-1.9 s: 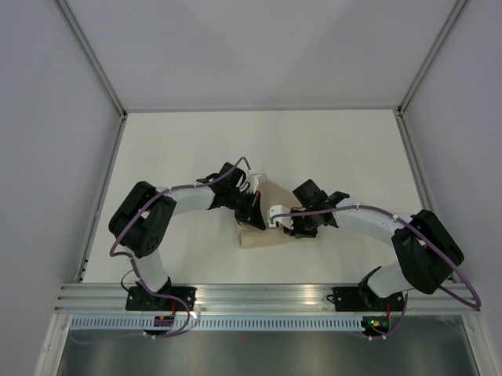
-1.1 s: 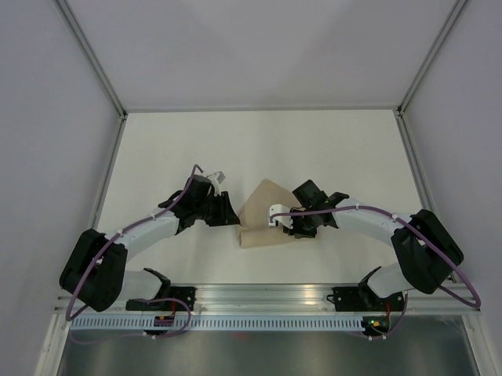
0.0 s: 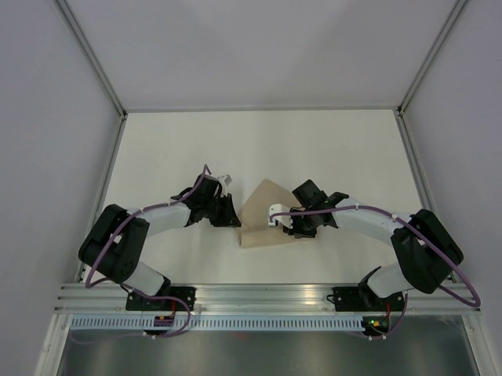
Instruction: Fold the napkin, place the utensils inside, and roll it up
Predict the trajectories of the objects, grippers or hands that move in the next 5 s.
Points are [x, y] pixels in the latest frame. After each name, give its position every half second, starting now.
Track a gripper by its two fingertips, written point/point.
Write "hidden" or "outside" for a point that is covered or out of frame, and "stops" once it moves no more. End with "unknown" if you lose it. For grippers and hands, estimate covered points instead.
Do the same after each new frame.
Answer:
beige cloth napkin: [274, 219] [274, 217] [274, 217] [276, 218] [280, 223] [283, 228] [281, 228] stops
robot's left gripper: [239, 225]/[240, 225] [244, 220]/[244, 220] [243, 218]/[243, 218] [232, 186]/[237, 186] [260, 209]/[265, 214] [281, 232]/[285, 239] [283, 237]/[285, 240] [284, 237]/[284, 237] stops
robot's right gripper: [297, 236]/[297, 234] [296, 237]/[296, 234] [297, 237]/[296, 235] [296, 237]/[296, 235] [297, 244]/[297, 243] [299, 249]/[300, 249] [299, 249]/[300, 248] [301, 232]/[302, 229] [307, 212]/[309, 206] [313, 230]/[315, 216] [304, 240]/[305, 225]

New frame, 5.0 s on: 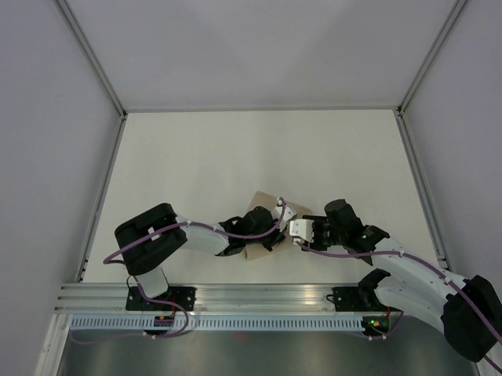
beige cloth napkin: [278, 227] [278, 227] [278, 228] [281, 231] [283, 233] [284, 233] [287, 234] [297, 242] stops
robot's left gripper: [284, 236]/[284, 236] [284, 236]/[284, 236] [284, 236]/[284, 236] [274, 219]/[275, 221] [288, 208]/[289, 208] [264, 163]/[268, 164] [242, 146]/[248, 148] [270, 216]/[275, 221] [293, 243]/[297, 250] [300, 261]/[303, 268] [303, 261]/[305, 265]
robot's right gripper: [305, 240]/[305, 224] [301, 252]/[299, 237] [297, 241]/[296, 234] [299, 239]/[298, 235] [308, 245]/[307, 241] [307, 247]/[306, 244] [308, 250]/[308, 247] [317, 263]/[317, 262] stops

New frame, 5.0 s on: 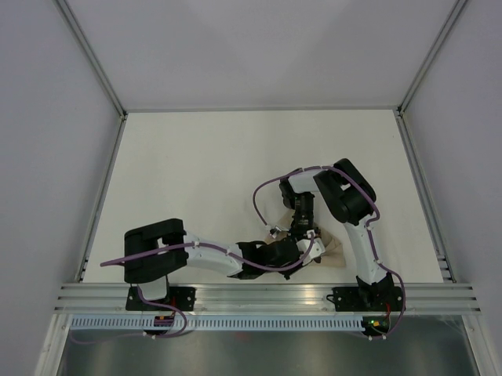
robot's left gripper: [303, 261]/[305, 264] [300, 264]/[300, 264] [299, 264]/[299, 264] [299, 264]/[299, 264] [299, 263]/[299, 263] [299, 263]/[299, 263] [299, 263]/[299, 263] [299, 263]/[299, 263] [301, 257]/[302, 260] [315, 251]/[317, 259] [309, 249]/[312, 257]
robot's right gripper: [317, 262]/[317, 261] [310, 252]/[311, 248] [311, 221]/[312, 214] [324, 242]/[324, 239] [325, 238]/[324, 232] [331, 251]/[329, 243] [330, 256]/[328, 249] [328, 253]/[327, 251] stops

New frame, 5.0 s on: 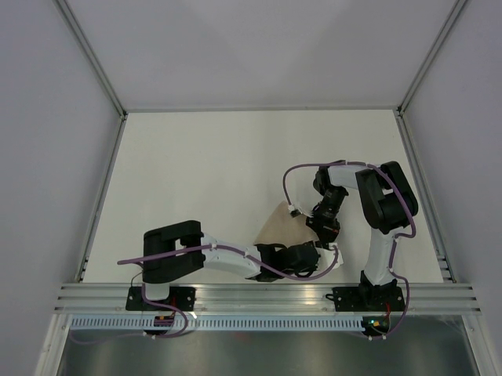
beige cloth napkin: [293, 237] [293, 237] [292, 237] [288, 235] [284, 235] [279, 240] [279, 240] [278, 238] [275, 230] [279, 222] [287, 225]
robot's left gripper: [309, 249]/[312, 257] [308, 250]/[311, 262] [309, 251]/[311, 256] [307, 251]/[307, 253] [302, 248]/[303, 249] [297, 247]/[298, 248] [298, 248]/[299, 249] [298, 247]/[298, 248] [279, 233]/[283, 235] [266, 208]/[272, 212] [275, 222]/[280, 231]
robot's right gripper: [325, 250]/[325, 250] [325, 249]/[325, 249] [324, 249]/[324, 249] [320, 236]/[321, 231] [326, 210]/[328, 203] [324, 230]/[324, 217] [310, 246]/[307, 231] [307, 248]/[307, 247] [297, 239]/[296, 237] [302, 236]/[302, 235] [307, 240]/[307, 239]

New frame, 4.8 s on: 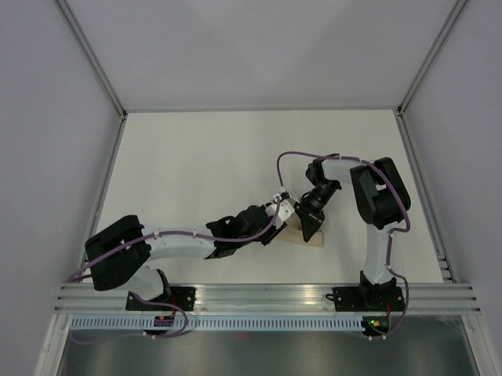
beige cloth napkin: [286, 226] [290, 223] [292, 219] [291, 217] [289, 215] [289, 215] [288, 216] [285, 220] [282, 225] stops
robot's left gripper: [275, 219]/[281, 228] [275, 214]/[280, 223] [275, 215]/[280, 221] [275, 214]/[280, 219] [279, 216]/[283, 221] [279, 217]/[283, 221] [279, 217]/[282, 221] [268, 202]/[274, 207] [229, 192]/[238, 195] [265, 214]/[274, 223] [279, 233]/[285, 248]
robot's right gripper: [306, 239]/[306, 238] [309, 240]/[311, 236] [311, 222]/[314, 215] [311, 219]/[314, 208] [298, 234]/[298, 223] [298, 236]/[298, 226] [296, 226]/[296, 226] [290, 234]/[290, 234] stops

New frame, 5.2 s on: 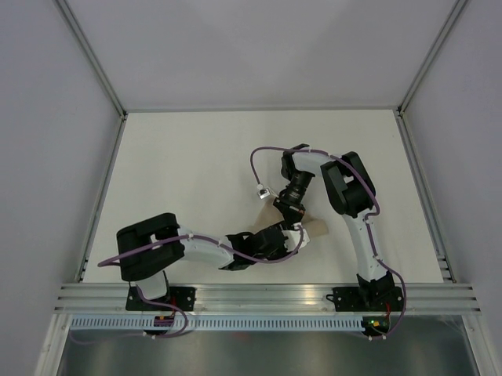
beige cloth napkin: [283, 225] [284, 227] [287, 231] [289, 235] [291, 243] [291, 243] [288, 240] [285, 235] [287, 234] [289, 233] [291, 230]
robot's left gripper: [280, 231]/[286, 246] [289, 235]/[289, 236] [290, 235]/[290, 235] [292, 241]/[292, 241] [292, 245]/[292, 245] [293, 245]/[293, 245] [290, 242]/[292, 243] [270, 225]/[276, 227] [264, 212]/[272, 219] [273, 223]/[280, 233] [276, 220]/[281, 227]
robot's right gripper: [290, 234]/[290, 234] [292, 236]/[292, 236] [291, 222]/[291, 217] [308, 206]/[311, 196] [305, 242]/[304, 229] [305, 251]/[303, 238] [302, 247]/[302, 244] [298, 239]/[297, 237] [299, 239]/[299, 238] [300, 240]/[300, 235] [302, 230]/[303, 222]

